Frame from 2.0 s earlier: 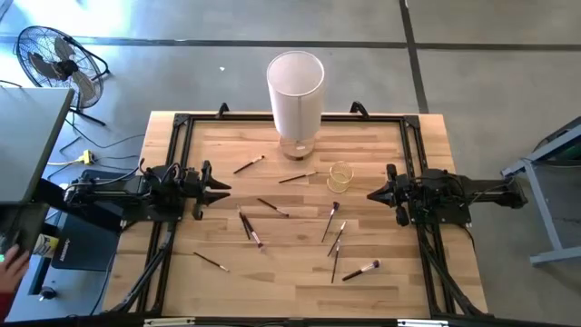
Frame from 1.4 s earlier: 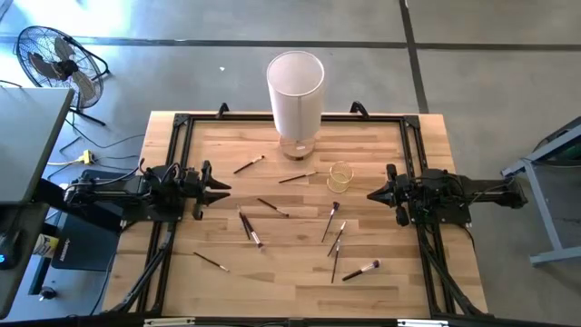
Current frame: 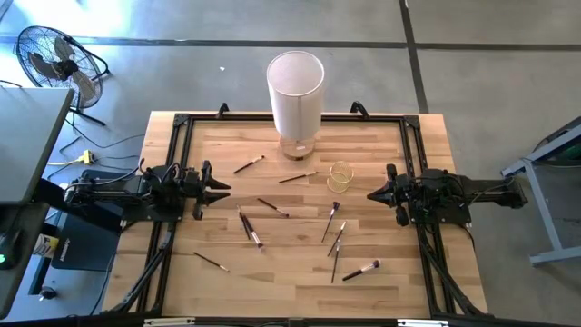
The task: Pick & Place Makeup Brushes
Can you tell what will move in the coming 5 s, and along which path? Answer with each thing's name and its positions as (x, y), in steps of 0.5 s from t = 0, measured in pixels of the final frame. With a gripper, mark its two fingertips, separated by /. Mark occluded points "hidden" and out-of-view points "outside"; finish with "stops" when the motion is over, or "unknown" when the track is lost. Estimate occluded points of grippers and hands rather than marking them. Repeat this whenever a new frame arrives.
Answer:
thick makeup brush: (253, 232) (253, 232) (253, 232) (253, 232) hidden hidden hidden hidden hidden (327, 189) (326, 187)
thin makeup brush: (244, 223) (244, 223) (244, 223) (244, 223) hidden hidden hidden (234, 227) (232, 228) (235, 227) (239, 226)
robot's left gripper: (232, 190)/(231, 196) (231, 189)/(230, 195) (238, 201)/(238, 201) (258, 220)/(258, 220) (257, 234)/(253, 239) (262, 243)/(257, 248) (260, 248)/(259, 249) (302, 221)/(302, 221) (343, 185)/(343, 185) (333, 183)/(333, 183) (327, 178)/(327, 178)
robot's right gripper: (368, 198)/(368, 198) (368, 198)/(368, 198) (368, 198)/(368, 198) (368, 197)/(368, 197) (368, 197)/(368, 197) (368, 197)/(368, 197) (368, 197)/(368, 197) (368, 198)/(368, 198) (367, 198)/(367, 198) (367, 197)/(367, 197) (360, 186)/(360, 185)

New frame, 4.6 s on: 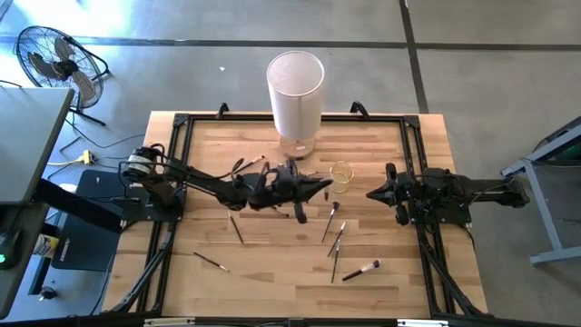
thick makeup brush: (327, 189) (326, 187) (326, 186) (327, 188) (332, 181) (340, 167) (338, 169) stops
thin makeup brush: (236, 227) (240, 226) (244, 224) (249, 222) (254, 219) (259, 217) stops
robot's left gripper: (328, 181)/(328, 181) (327, 178)/(327, 179) (328, 181)/(328, 182) (329, 185)/(329, 186) (319, 173)/(322, 185) (285, 172)/(289, 180) (274, 186)/(279, 192) (261, 174)/(266, 180) (256, 178)/(256, 178) (243, 184)/(243, 184) (244, 195)/(244, 195)
robot's right gripper: (367, 195)/(367, 195) (354, 188)/(354, 187) (326, 195)/(325, 183) (318, 193)/(318, 190) (324, 186)/(324, 184) (335, 158)/(336, 156) (332, 164)/(335, 158) (337, 164)/(338, 162) (343, 194)/(343, 194) (336, 212)/(337, 212) (343, 222)/(348, 223)

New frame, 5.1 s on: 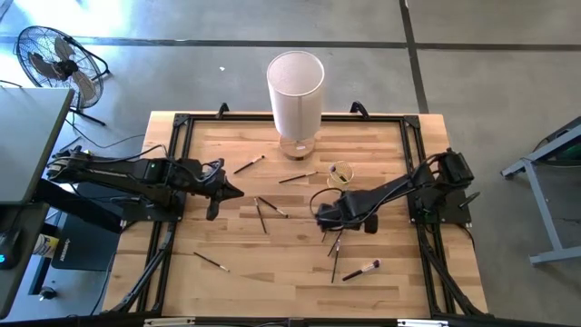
thin white-tipped makeup brush: (337, 239) (339, 239) (341, 239) (346, 238) hidden hidden (340, 155) (342, 158) (343, 167) (341, 173) (340, 174)
long white-tipped makeup brush: (336, 262) (337, 262) (338, 263) (347, 266) stops
robot's left gripper: (244, 195)/(244, 195) (244, 195)/(244, 195) (244, 195)/(244, 195) (244, 195)/(244, 195) (244, 194)/(244, 194) (247, 187)/(247, 187) (258, 177)/(258, 177) (266, 178)/(266, 178) (266, 172)/(266, 172) (265, 169)/(265, 169) (258, 156)/(259, 158)
robot's right gripper: (342, 223)/(348, 224) (343, 221)/(348, 222) (345, 215)/(346, 216) (337, 216)/(337, 216) (334, 219)/(334, 219) (339, 177)/(339, 177) (336, 141)/(336, 141) (342, 150)/(342, 150) (337, 156)/(339, 152) (362, 150)/(362, 149) (379, 184)/(380, 184)

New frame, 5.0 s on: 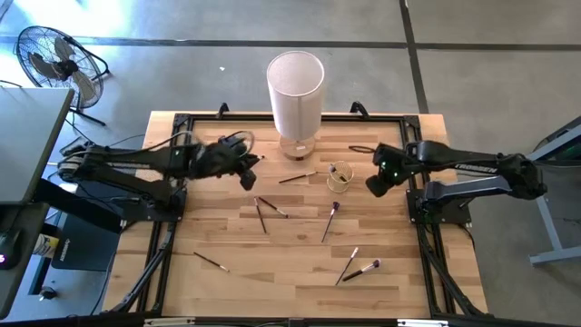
slim dark-tipped makeup brush: (249, 164) (249, 164) (249, 164) (249, 164) (249, 164) (245, 164) (247, 161) (251, 156) (286, 156) (318, 158) (326, 157)
robot's left gripper: (258, 156)/(259, 158) (258, 149)/(262, 155) (259, 155)/(263, 161) (262, 150)/(265, 156) (262, 152)/(264, 159) (260, 154)/(261, 154) (244, 168)/(244, 168) (251, 140)/(251, 140) (293, 142)/(293, 142) (324, 150)/(324, 150) (325, 150)/(325, 150)
robot's right gripper: (379, 184)/(380, 184) (362, 181)/(363, 181) (359, 177)/(359, 177) (357, 175)/(357, 175) (357, 174)/(357, 174) (357, 174)/(357, 174) (358, 179)/(358, 179) (341, 168)/(341, 168) (317, 165)/(317, 159) (316, 165)/(316, 156) (316, 160)/(316, 159)

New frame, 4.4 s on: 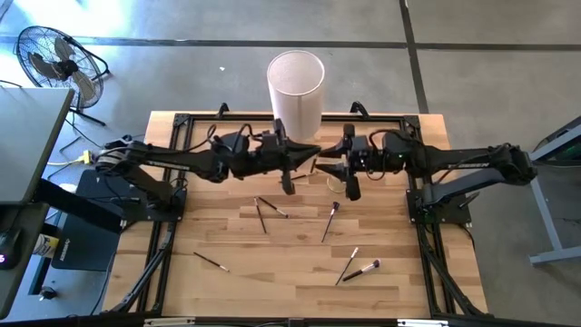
slim dark-tipped makeup brush: (316, 158) (324, 157) (332, 156) (341, 158) (347, 171) (346, 174) stops
robot's left gripper: (320, 148)/(320, 148) (324, 149)/(324, 149) (324, 146)/(326, 152) (308, 138)/(312, 149) (301, 149)/(304, 158) (280, 155)/(285, 163) (252, 164)/(258, 168) (242, 179)/(249, 181) (247, 195)/(255, 194) stops
robot's right gripper: (316, 165)/(316, 156) (316, 160)/(316, 157) (317, 159)/(317, 158) (340, 154)/(341, 153) (345, 169)/(346, 167) (342, 163)/(347, 154) (359, 176)/(359, 176) (366, 201)/(367, 201) stops

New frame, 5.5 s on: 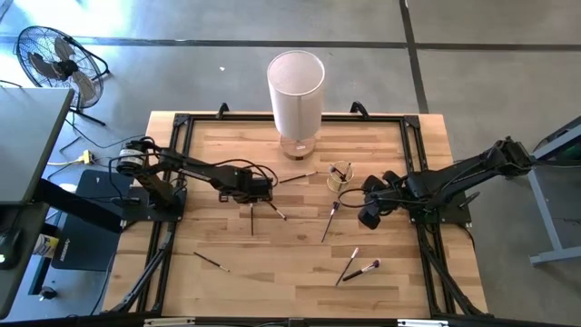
thin makeup brush: (251, 217) (279, 197) (306, 177) (322, 180) (330, 178) (338, 175) (345, 172) (343, 176) stops
robot's left gripper: (252, 195)/(252, 195) (273, 171)/(273, 171) (315, 156)/(315, 156) (331, 165)/(331, 165) (333, 169)/(333, 170) (321, 165)/(323, 172) (316, 176)/(318, 182) (305, 184)/(307, 189) (286, 192)/(289, 197) (277, 196)/(279, 202) (279, 200)/(280, 203)
robot's right gripper: (364, 201)/(365, 201) (342, 200)/(343, 198) (321, 189)/(322, 181) (321, 174)/(322, 165) (321, 174)/(321, 173) (336, 163)/(336, 162) (337, 162)/(338, 160) (339, 168)/(341, 164) (362, 193)/(362, 193) (368, 218)/(368, 218) (371, 229)/(371, 229)

